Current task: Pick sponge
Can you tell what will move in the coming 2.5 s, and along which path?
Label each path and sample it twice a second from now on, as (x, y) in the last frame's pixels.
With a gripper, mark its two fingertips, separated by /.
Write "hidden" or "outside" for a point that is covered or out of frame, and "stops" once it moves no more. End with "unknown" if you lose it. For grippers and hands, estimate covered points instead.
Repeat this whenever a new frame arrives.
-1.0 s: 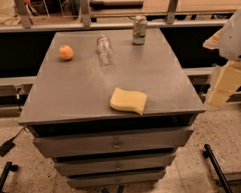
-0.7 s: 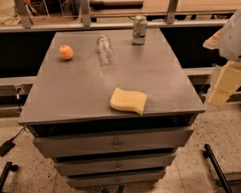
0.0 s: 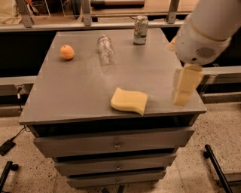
robot gripper with yellow fingers: (180, 107)/(167, 48) (157, 111)/(146, 60) (148, 115)/(145, 71) (143, 120)/(142, 77) (138, 123)/(140, 82) (137, 117)/(139, 89)

